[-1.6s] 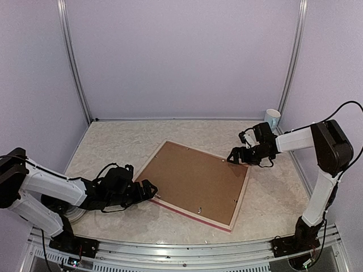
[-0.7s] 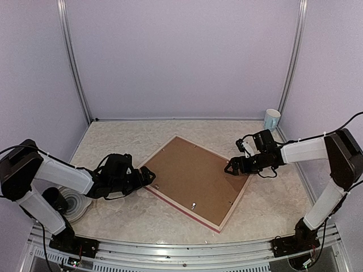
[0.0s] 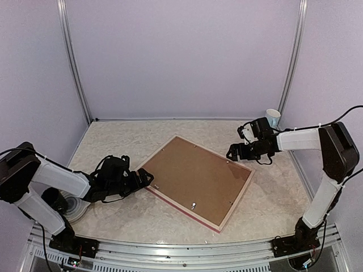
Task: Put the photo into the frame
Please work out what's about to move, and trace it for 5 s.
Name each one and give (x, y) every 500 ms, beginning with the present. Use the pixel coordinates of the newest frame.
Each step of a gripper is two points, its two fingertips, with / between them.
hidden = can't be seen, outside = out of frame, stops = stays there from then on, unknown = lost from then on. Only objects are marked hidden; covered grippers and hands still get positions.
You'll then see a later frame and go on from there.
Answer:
wooden picture frame with brown backing: (195, 180) (193, 183) (192, 186) (186, 187) (182, 187) stops
robot's left gripper: (137, 186)/(153, 177) (139, 185)/(155, 176) (138, 178)/(154, 169) (140, 168)/(156, 159) (141, 162)/(157, 153) (130, 168)/(146, 161) (132, 169)/(147, 165) (134, 167)/(147, 165) (135, 168)/(148, 166) stops
robot's right gripper: (227, 156)/(244, 155) (226, 168)/(241, 167) (226, 183)/(241, 181) (217, 194)/(232, 191) (212, 200)/(227, 196) (219, 177)/(235, 173) (220, 178)/(236, 174) stops

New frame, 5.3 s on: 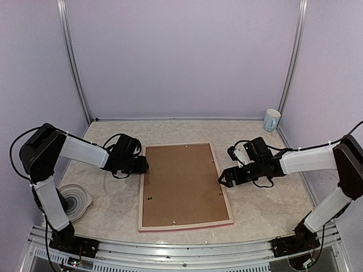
robot's right gripper: (219, 181)/(235, 176) (219, 181)/(235, 177) (219, 181)/(235, 177) (219, 182)/(235, 178) (218, 183)/(234, 178) (218, 182)/(232, 179) (216, 177)/(224, 175) (216, 177)/(220, 176) stops

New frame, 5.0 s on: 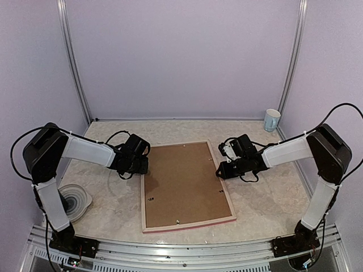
robot's left gripper: (136, 166)/(145, 166) (135, 161)/(145, 162) (132, 170)/(145, 169) (137, 177)/(149, 176) (138, 178)/(148, 177) (138, 179)/(148, 178) (137, 180)/(147, 180) (140, 182)/(148, 181) (142, 171)/(150, 170) (143, 180)/(152, 178) (146, 178)/(155, 177)
robot's right gripper: (217, 174)/(220, 174) (217, 174)/(220, 173) (212, 177)/(223, 175) (213, 179)/(226, 176) (212, 179)/(229, 174) (213, 179)/(230, 175) (216, 181)/(233, 176) (215, 183)/(231, 179) (213, 184)/(228, 179) stops

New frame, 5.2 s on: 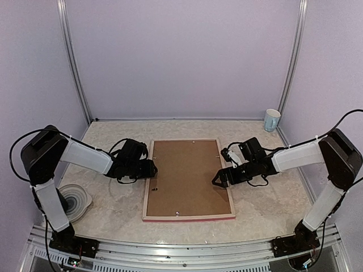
robot's left gripper: (148, 172)/(157, 171) (142, 174)/(153, 172) (145, 184)/(156, 184) (146, 188)/(156, 189) stops

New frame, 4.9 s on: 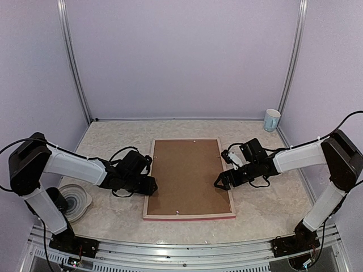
robot's left gripper: (147, 187)/(156, 188) (147, 186)/(155, 187) (146, 184)/(156, 186) (149, 177)/(160, 179) (148, 180)/(160, 181) (144, 181)/(156, 183) (146, 183)/(156, 185) (147, 184)/(155, 185) (147, 184)/(153, 185) (147, 184)/(152, 185) (146, 186)/(151, 187)

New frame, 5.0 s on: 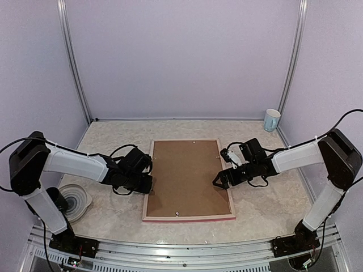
robot's left gripper: (146, 186)/(151, 187) (145, 186)/(150, 187) (144, 187)/(150, 189) (145, 187)/(150, 189) (145, 187)/(150, 189) (145, 188)/(152, 191) (145, 189)/(151, 190) (147, 182)/(152, 183) (152, 170)/(157, 171) (144, 170)/(155, 171) (140, 182)/(150, 183)
robot's right gripper: (214, 183)/(228, 178) (218, 177)/(225, 176) (220, 174)/(223, 174) (220, 174)/(223, 174) (220, 174)/(223, 174) (220, 173)/(222, 173) (219, 172)/(222, 172) (221, 171)/(224, 171) (225, 174)/(229, 174) (222, 179)/(226, 179) (220, 181)/(226, 181)

